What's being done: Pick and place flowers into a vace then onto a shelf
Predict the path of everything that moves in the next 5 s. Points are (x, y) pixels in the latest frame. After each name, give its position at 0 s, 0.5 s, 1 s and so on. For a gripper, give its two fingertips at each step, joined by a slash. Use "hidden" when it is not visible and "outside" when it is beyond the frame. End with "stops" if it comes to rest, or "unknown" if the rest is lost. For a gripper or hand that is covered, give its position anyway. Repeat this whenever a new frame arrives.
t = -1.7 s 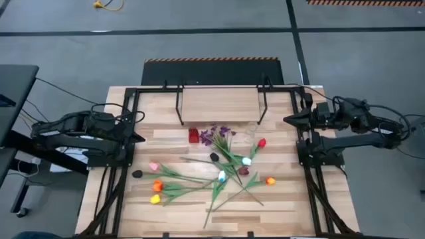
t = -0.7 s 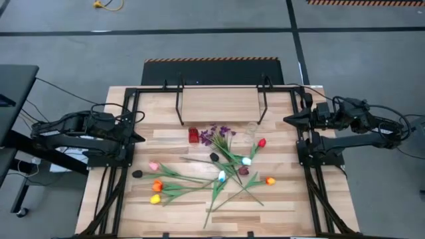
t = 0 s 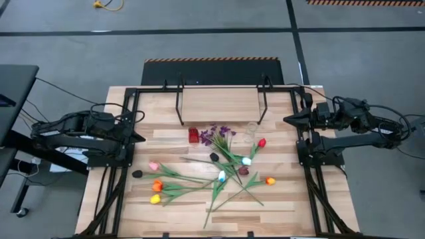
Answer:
yellow-orange tulip: (251, 187) (251, 187) (251, 187) (251, 187) (251, 187) (251, 187) (251, 187) (252, 188) (251, 187) (247, 178) (242, 170)
robot's left gripper: (146, 140)/(146, 140) (153, 130)/(153, 130) (161, 153)/(161, 153) (161, 157)/(161, 157) (162, 158)/(162, 158) (162, 156)/(162, 156) (162, 156)/(162, 156) (162, 156)/(162, 156) (162, 156)/(162, 156) (162, 156)/(162, 156) (165, 151)/(165, 151)
robot's right gripper: (282, 120)/(282, 120) (283, 118)/(283, 118) (276, 141)/(276, 141) (248, 178)/(248, 178) (243, 181)/(242, 178) (260, 183)/(259, 178) (259, 187)/(259, 182) (260, 187)/(261, 183) (260, 184)/(260, 184) (259, 182)/(259, 181) (257, 169)/(257, 169)

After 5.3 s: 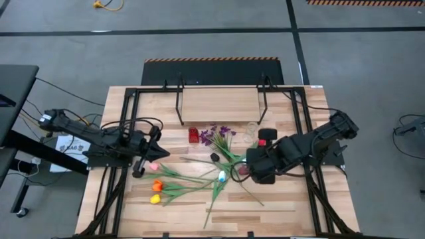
yellow-orange tulip: (238, 163) (227, 159) (226, 155) (227, 156) (227, 156) (228, 156) (229, 156) (229, 155) (224, 135) (212, 112) (208, 126)
robot's left gripper: (171, 155)/(171, 155) (175, 156)/(175, 156) (198, 165)/(198, 165) (213, 160)/(212, 165) (219, 162)/(217, 168) (218, 162)/(217, 167) (217, 164)/(217, 164) (217, 163)/(217, 163) (212, 141)/(212, 141) (201, 123)/(201, 123) (197, 135)/(197, 135)
robot's right gripper: (257, 154)/(257, 154) (240, 150)/(240, 150) (235, 144)/(235, 143) (236, 145)/(236, 145) (236, 145)/(235, 145) (236, 145)/(236, 145) (235, 146)/(235, 146) (233, 149)/(231, 141) (234, 155)/(231, 143) (231, 156)/(234, 142) (223, 150)/(229, 137)

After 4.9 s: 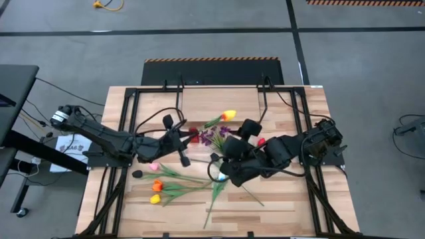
yellow-orange tulip: (210, 124) (199, 131) (197, 150) (213, 158) (223, 161) (225, 162) (226, 162) (232, 156) (251, 125) (256, 117) (256, 115)
robot's left gripper: (199, 133)/(199, 133) (189, 142)/(189, 142) (195, 158)/(195, 158) (211, 164)/(211, 164) (214, 166)/(214, 166) (214, 165)/(214, 165) (214, 165)/(214, 166) (214, 163)/(213, 171) (207, 159)/(206, 169) (202, 161)/(201, 171) (202, 161)/(201, 171)
robot's right gripper: (221, 145)/(228, 132) (227, 178)/(226, 164) (256, 143)/(255, 130) (238, 165)/(237, 149) (223, 170)/(223, 153) (223, 169)/(222, 153) (221, 158)/(221, 157) (225, 151)/(225, 150) (251, 117)/(251, 117) (256, 103)/(256, 103) (255, 102)/(255, 102)

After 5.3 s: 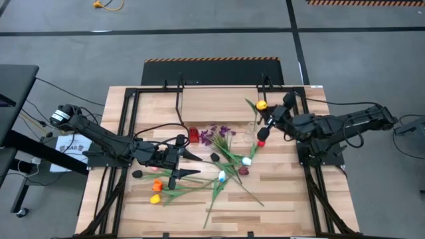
clear glass vase: (250, 132) (253, 133) (255, 134) (256, 134) stops
robot's left gripper: (202, 161)/(201, 171) (202, 161)/(201, 171) (202, 161)/(201, 171) (202, 161)/(201, 171) (196, 164)/(193, 175) (180, 182)/(174, 193) (179, 182)/(174, 193) (173, 195)/(166, 205) (171, 197)/(165, 207) (176, 191)/(171, 202) (176, 191)/(171, 201)
robot's right gripper: (255, 106)/(255, 106) (256, 111)/(257, 111) (255, 117)/(257, 114) (256, 128)/(261, 118) (258, 149)/(260, 139) (255, 174)/(256, 167) (246, 187)/(247, 182) (240, 186)/(242, 182) stops

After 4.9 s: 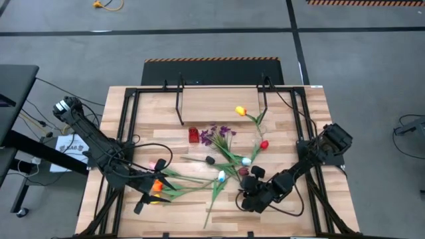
black tulip: (230, 175) (229, 175) (229, 175) (229, 175) (228, 174) (223, 172) (219, 169) (224, 168) (225, 164) (221, 166) (218, 162)
robot's left gripper: (176, 191)/(171, 201) (176, 191)/(171, 201) (176, 191)/(171, 201) (176, 191)/(171, 201) (176, 191)/(171, 201) (176, 191)/(171, 201) (176, 191)/(171, 201) (184, 171)/(182, 182) (196, 159)/(194, 170) (199, 153)/(198, 164) (206, 151)/(206, 162)
robot's right gripper: (239, 189)/(240, 184) (238, 191)/(239, 186) (242, 183)/(244, 178) (244, 180)/(245, 175) (244, 179)/(244, 176) (244, 178)/(244, 178) (236, 174)/(236, 174) (247, 163)/(247, 163) (234, 165)/(234, 165) (218, 169)/(218, 169) (214, 161)/(214, 161)

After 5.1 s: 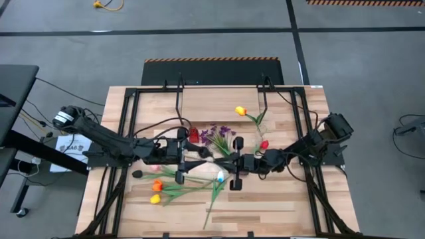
black tulip: (218, 161) (214, 158) (213, 156) (211, 154) (209, 153) (207, 152) (205, 155) (204, 162) (208, 166) stops
robot's left gripper: (206, 150)/(206, 160) (208, 148)/(207, 158) (208, 147)/(207, 157) (209, 143)/(208, 153) (209, 148)/(209, 148) (210, 150)/(210, 150) (209, 154)/(209, 154) (208, 162)/(208, 162) (215, 165)/(215, 166) (215, 166)/(215, 166) (215, 162)/(215, 163)
robot's right gripper: (213, 160)/(213, 160) (212, 158)/(212, 158) (212, 158)/(212, 158) (210, 154)/(210, 154) (210, 155)/(210, 154) (210, 159)/(211, 151) (209, 161)/(211, 149) (207, 166)/(207, 156) (205, 167)/(205, 158) (205, 166)/(205, 159) (205, 162)/(205, 162)

